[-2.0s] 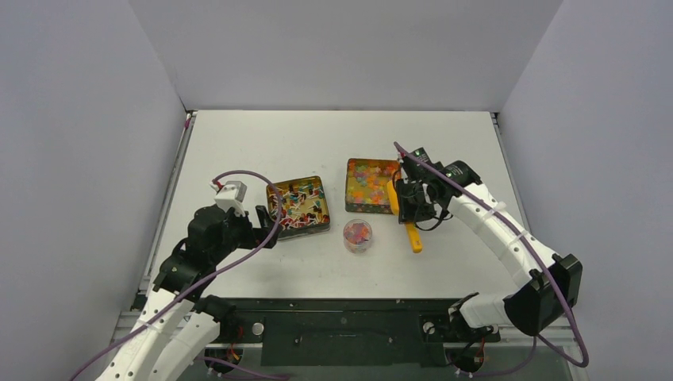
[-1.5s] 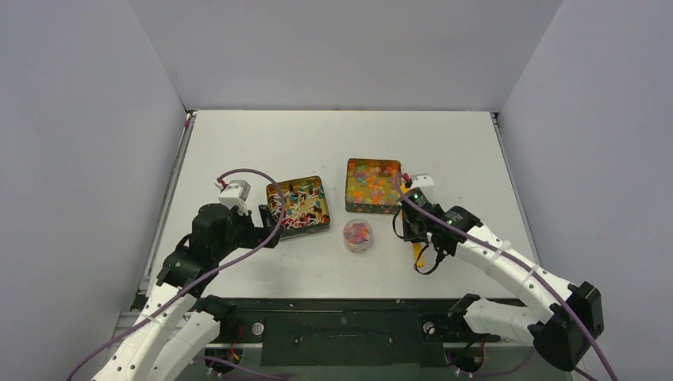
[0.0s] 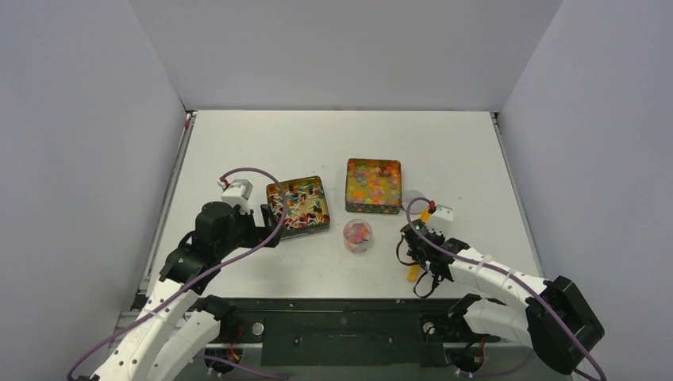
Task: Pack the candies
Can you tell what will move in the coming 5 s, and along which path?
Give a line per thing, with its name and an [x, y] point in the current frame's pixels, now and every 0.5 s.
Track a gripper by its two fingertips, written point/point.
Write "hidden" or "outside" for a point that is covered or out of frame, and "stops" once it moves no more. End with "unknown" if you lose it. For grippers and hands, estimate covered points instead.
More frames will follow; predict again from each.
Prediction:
robot's right gripper: [416, 248]/[421, 250] [419, 225]/[433, 231] [428, 197]/[453, 208] [418, 196]/[447, 206] [404, 195]/[432, 202] [394, 195]/[421, 200] [398, 196]/[425, 200] [399, 198]/[426, 203] [400, 200]/[423, 204] [404, 199]/[427, 203] [404, 186]/[428, 188]

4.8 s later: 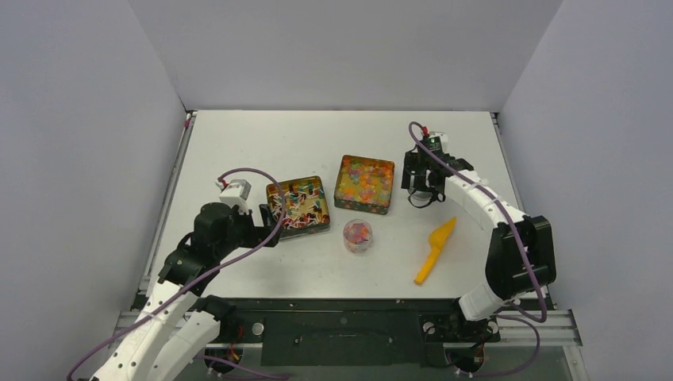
yellow plastic scoop: [436, 248] [419, 240] [410, 238] [431, 245] [423, 242] [416, 240] [411, 238] [424, 242] [430, 243] stops
clear round candy jar: [357, 235] [357, 235] [357, 235] [357, 235] [357, 235] [357, 235] [357, 235] [357, 235] [357, 235] [356, 239] [349, 250]
round silver lid: [420, 192] [403, 197] [374, 217] [358, 230] [357, 232] [357, 233] [357, 233] [357, 233] [357, 233] hidden hidden
robot's right gripper: [408, 185]/[432, 189] [389, 193]/[414, 193] [359, 216]/[384, 211] [344, 229]/[368, 223] [342, 230]/[366, 224] [344, 232]/[368, 226] [345, 234]/[369, 228] [346, 233]/[370, 228] [345, 231]/[369, 229] [346, 230]/[370, 230] [337, 239]/[362, 237]

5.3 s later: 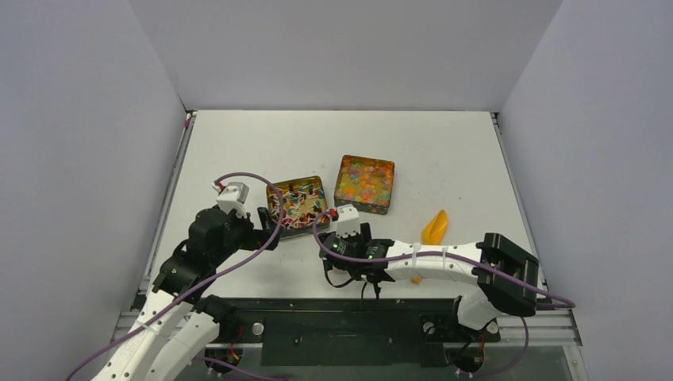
robot's left gripper: [256, 224]/[284, 227] [256, 224]/[284, 227] [256, 224]/[284, 227] [256, 224]/[284, 227] [256, 224]/[284, 227] [256, 224]/[284, 227] [256, 224]/[284, 227] [269, 224]/[293, 231] [310, 249]/[330, 265] [319, 278]/[343, 299] [309, 274]/[333, 291]
robot's right gripper: [329, 255]/[354, 250] [327, 261]/[354, 256] [332, 272]/[362, 266] [331, 269]/[360, 262] [341, 253]/[356, 250] [334, 259]/[347, 256] [327, 258]/[339, 256] [340, 252]/[356, 249] [362, 243]/[387, 240] [372, 236]/[402, 235] [375, 239]/[405, 238]

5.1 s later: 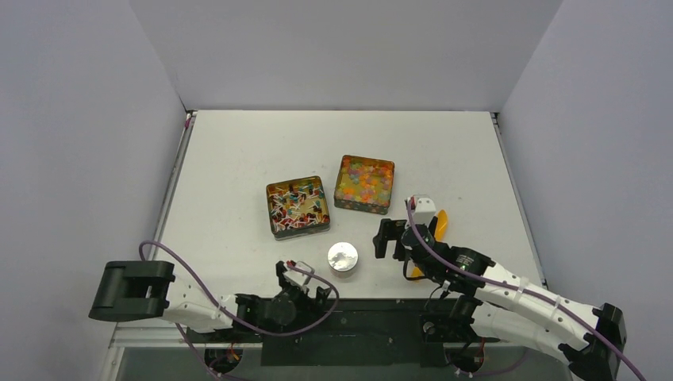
clear round candy jar: [343, 260] [344, 259] [349, 258] [358, 257] stops
round silver lid: [343, 257] [344, 256] [349, 255] [358, 254] stops
robot's left gripper: [308, 271]/[332, 288] [321, 266]/[343, 285] [342, 259]/[363, 280] [350, 254]/[371, 275] [359, 254]/[375, 272] stops
robot's right gripper: [374, 238]/[404, 238] [373, 238]/[402, 237] [374, 241]/[403, 238] [374, 241]/[403, 238] [371, 245]/[384, 243] [369, 243]/[376, 242] [368, 244]/[372, 243] [372, 255]/[376, 254] [377, 264]/[381, 263] [380, 236]/[386, 236] [370, 238]/[374, 238]

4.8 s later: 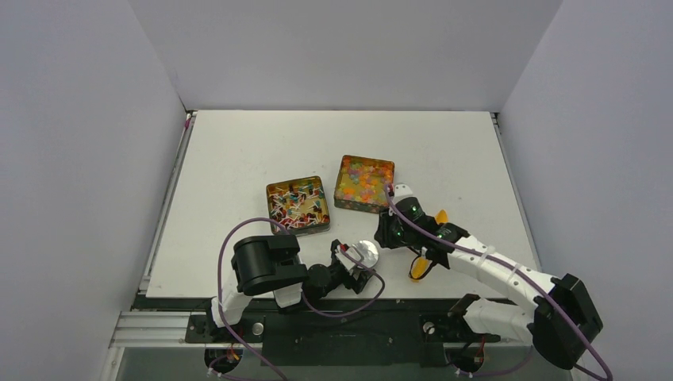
robot's right gripper: [375, 237]/[379, 236] [366, 240]/[369, 239] [363, 242]/[366, 241] [368, 245]/[370, 244] [372, 253]/[375, 252] [372, 261]/[375, 261] [376, 263]/[382, 262] [376, 233]/[402, 231] [372, 236]/[380, 235] [363, 236]/[366, 236] [363, 237]/[365, 236]

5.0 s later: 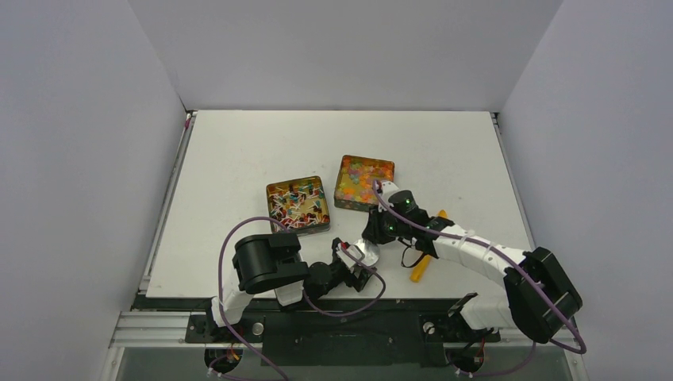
robot's left gripper: [359, 251]/[374, 270] [359, 251]/[374, 270] [359, 252]/[374, 270] [359, 252]/[374, 270] [357, 252]/[372, 270] [356, 251]/[371, 269] [356, 250]/[372, 267] [355, 247]/[375, 268] [352, 252]/[374, 271] [338, 260]/[360, 278] [321, 237]/[349, 252]
robot's right gripper: [363, 236]/[364, 236] [367, 241]/[369, 241] [371, 243]/[372, 243] [373, 247]/[374, 247] [373, 256]/[374, 256] [366, 272]/[367, 272] [385, 262]/[391, 262] [390, 256]/[403, 255] [392, 251]/[407, 250] [390, 249]/[408, 249] [392, 222]/[416, 222]

